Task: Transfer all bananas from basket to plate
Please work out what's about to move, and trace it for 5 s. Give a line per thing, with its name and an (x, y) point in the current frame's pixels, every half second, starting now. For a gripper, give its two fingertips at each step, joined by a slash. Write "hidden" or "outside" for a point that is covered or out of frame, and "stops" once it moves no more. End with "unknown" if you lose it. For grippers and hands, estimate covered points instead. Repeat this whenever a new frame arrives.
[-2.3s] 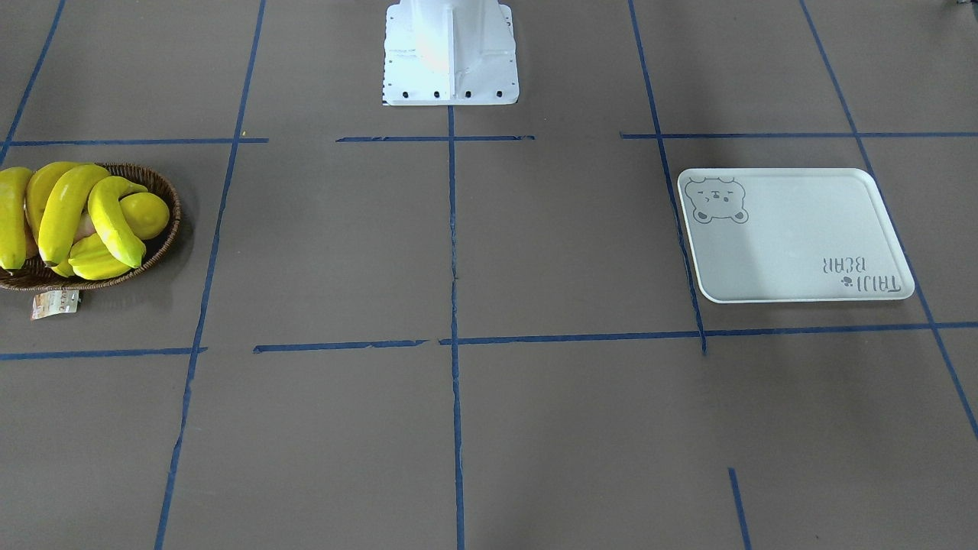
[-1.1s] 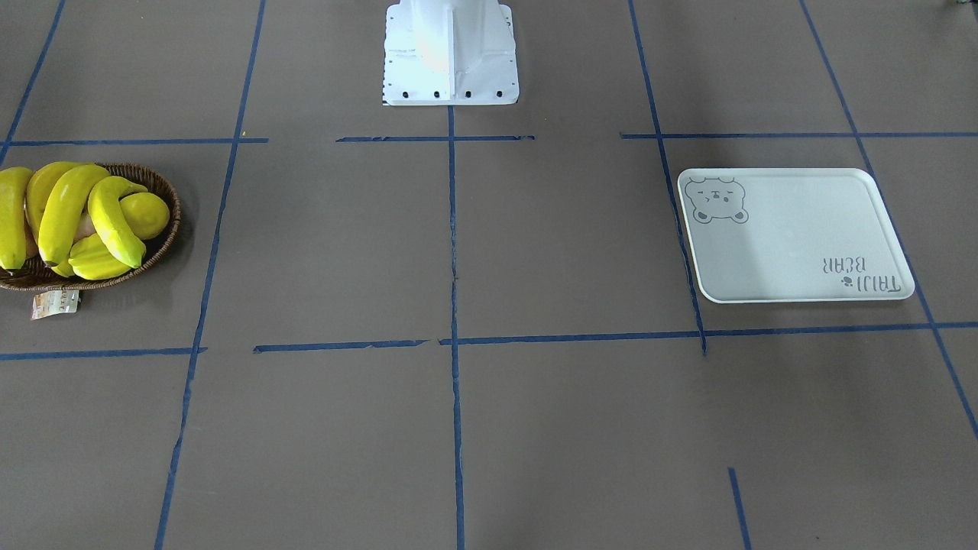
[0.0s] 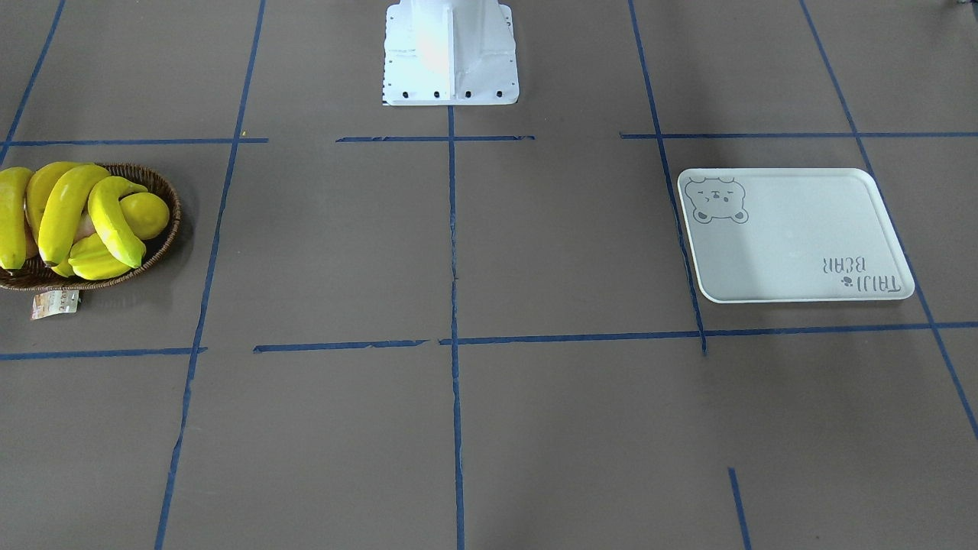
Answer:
yellow banana: (11, 217) (11, 217) (11, 217) (11, 217) (11, 217) (11, 218) (10, 223) (6, 207) (3, 182) hidden hidden
robot's right gripper: outside outside outside outside (21, 182)/outside (33, 186)/outside (36, 189)/outside (21, 192)/outside outside outside outside

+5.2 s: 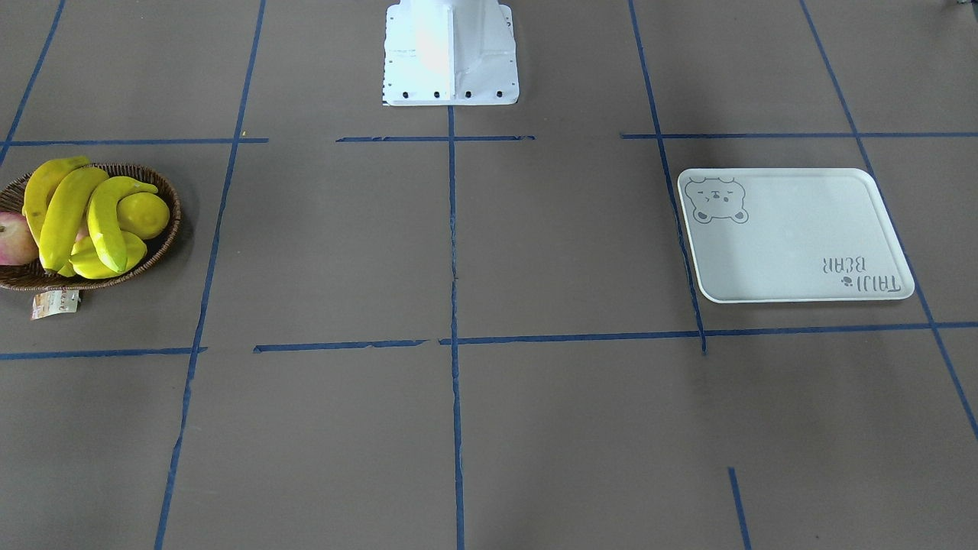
yellow banana: hidden (237, 222) (300, 201) (407, 167) (434, 155) (448, 146) (450, 145) (451, 145) (452, 144) (465, 161) (560, 209)
robot's left gripper: outside outside/(957, 219) (874, 266)/(824, 255) (701, 254)/(658, 242) (566, 208)/(531, 196) (484, 158)/(450, 143) (461, 148)/(428, 134) (458, 149)/(428, 136) (445, 149)/(433, 144) (453, 160)/(441, 155) (546, 231)/(533, 233)
robot's right gripper: outside (162, 191)/(132, 200) (336, 166)/(310, 174) (419, 136)/(395, 144) (453, 116)/(428, 126) (458, 113)/(434, 123) (459, 110)/(435, 120) (459, 110)/(435, 120) (462, 108)/(431, 121) (472, 85)/(414, 111) (435, 83)/(376, 109)

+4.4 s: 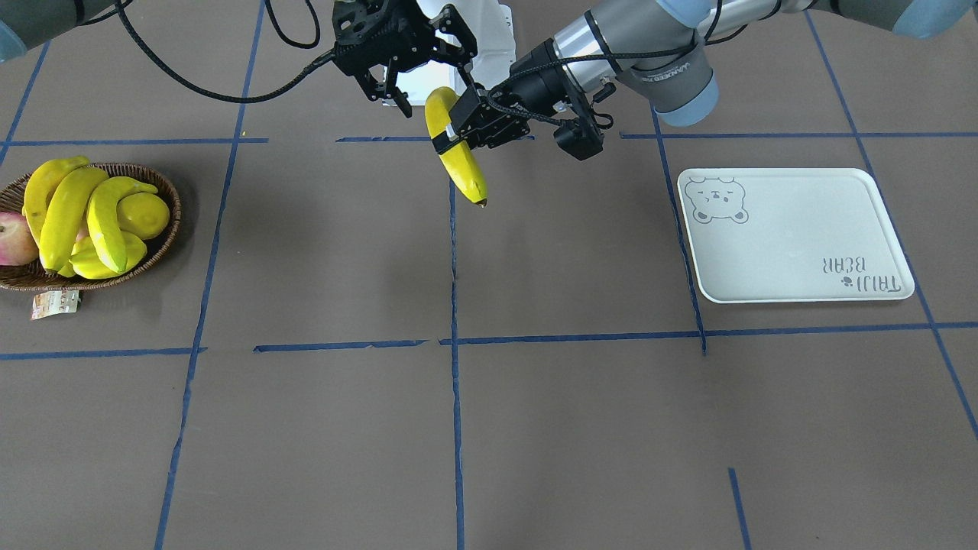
yellow banana: (454, 147) (521, 202) (685, 232) (784, 231) (878, 231) (873, 237) stops
robot's left gripper: (449, 154)/(437, 149) (511, 217)/(498, 217) (687, 241)/(673, 244) (832, 236)/(816, 240) (876, 239)/(859, 243) (891, 234)/(849, 244) (897, 220)/(852, 229) (901, 216)/(856, 225) (898, 218)/(853, 227) stops
robot's right gripper: (473, 90)/(415, 115) (449, 76)/(390, 103) (367, 121)/(308, 137) (324, 146)/(265, 155) (321, 147)/(263, 155) (312, 148)/(252, 155) (246, 140)/(180, 146) (163, 130)/(92, 138) (110, 141)/(43, 151) (73, 175)/(12, 182) (68, 186)/(17, 190)

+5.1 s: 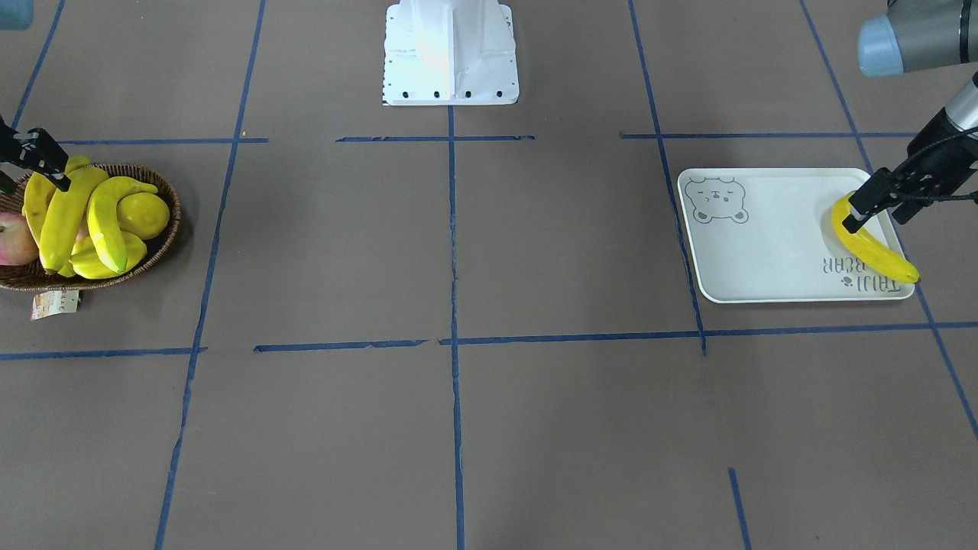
yellow banana: (64, 215) (64, 215) (62, 213) (53, 204) (40, 190) (52, 167) (207, 162) (361, 156) (421, 133) (438, 123) (446, 117)
robot's left gripper: (894, 222)/(848, 229) (894, 222)/(848, 230) (894, 222)/(847, 230) (893, 223)/(846, 231) (892, 224)/(845, 231) (876, 229)/(828, 233) (742, 237)/(695, 237) (594, 198)/(552, 192) (510, 155)/(474, 141) (477, 142)/(440, 125) (462, 134)/(426, 118)
robot's right gripper: (70, 188)/(20, 191) (93, 188)/(47, 193) (95, 191)/(52, 195) (90, 190)/(64, 193) (65, 172)/(39, 175) (58, 149)/(31, 158) (223, 163)/(197, 175) (378, 135)/(352, 147) (441, 107)/(415, 120) (457, 94)/(432, 107) (463, 88)/(438, 102)

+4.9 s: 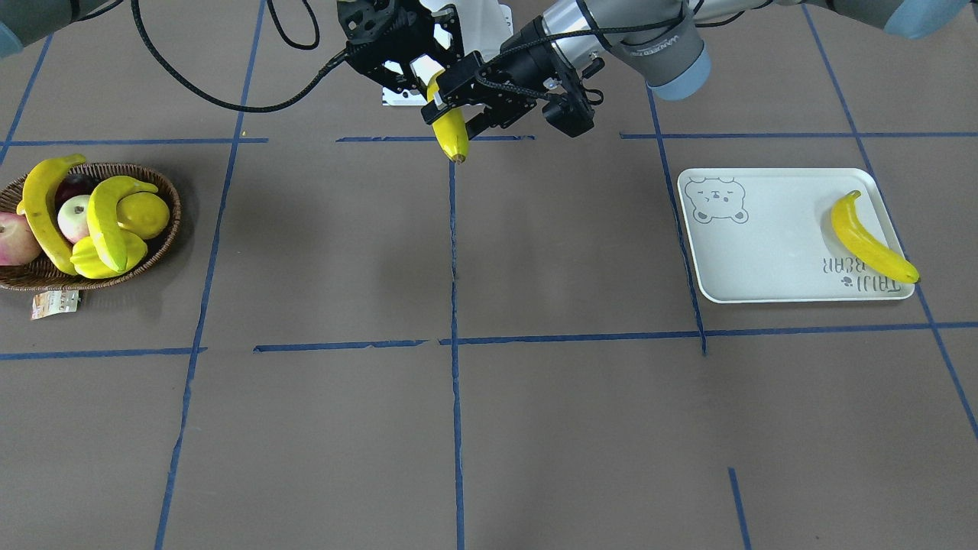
yellow banana: (446, 118) (446, 116) (458, 124) (497, 154) (569, 183) (694, 209) (745, 222) (795, 236) (827, 244) stops
robot's left gripper: (463, 134)/(426, 118) (451, 130)/(425, 119) (446, 129)/(430, 122) (462, 150)/(446, 145) (568, 204)/(550, 205) (711, 225)/(694, 230) (804, 232)/(786, 238) (840, 242)/(820, 250) (851, 234)/(807, 249) (847, 221)/(802, 235) (844, 220)/(799, 234)
robot's right gripper: (462, 88)/(438, 102) (463, 88)/(438, 102) (467, 80)/(430, 100) (460, 50)/(405, 83) (392, 61)/(335, 88) (289, 114)/(228, 127) (200, 143)/(135, 152) (175, 148)/(108, 157) (143, 162)/(74, 170) (120, 182)/(53, 190) (129, 189)/(68, 199)

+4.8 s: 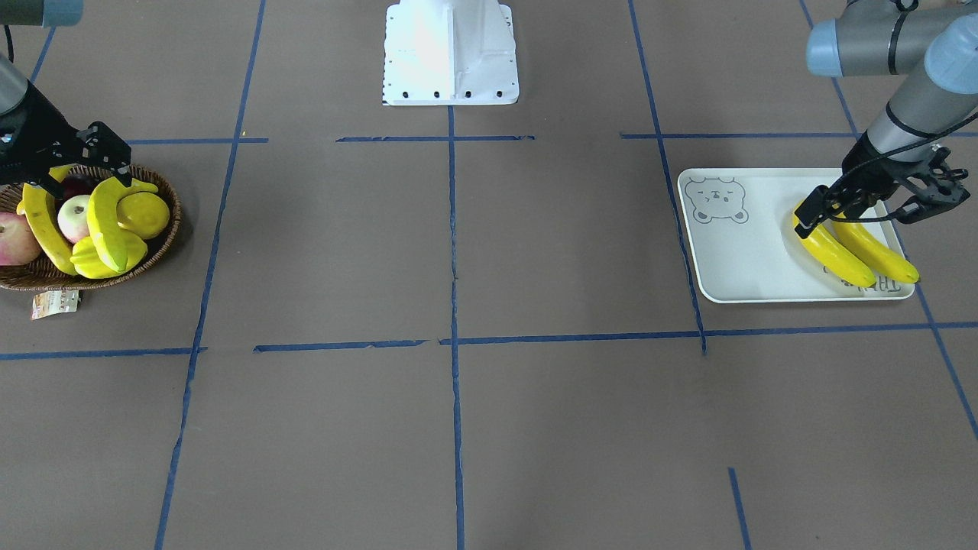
greenish-yellow banana: (108, 218) (108, 218) (108, 218) (108, 218) (108, 218) (104, 210) (96, 193) (163, 184) (305, 183) (396, 165) (436, 151)
robot's left gripper: (845, 219)/(800, 234) (844, 220)/(799, 234) (844, 220)/(799, 235) (843, 221)/(798, 235) (842, 221)/(797, 235) (842, 222)/(797, 236) (840, 223)/(795, 237) (831, 231)/(785, 243) (727, 248)/(678, 252) (596, 216)/(553, 209) (525, 178)/(488, 166)
robot's right gripper: (130, 185)/(68, 196) (124, 196)/(65, 204) (123, 200)/(67, 207) (135, 195)/(83, 202) (137, 196)/(87, 203) (128, 201)/(101, 205) (119, 189)/(93, 193) (134, 162)/(107, 169) (303, 165)/(275, 173) (415, 143)/(388, 150) (450, 129)/(423, 136)

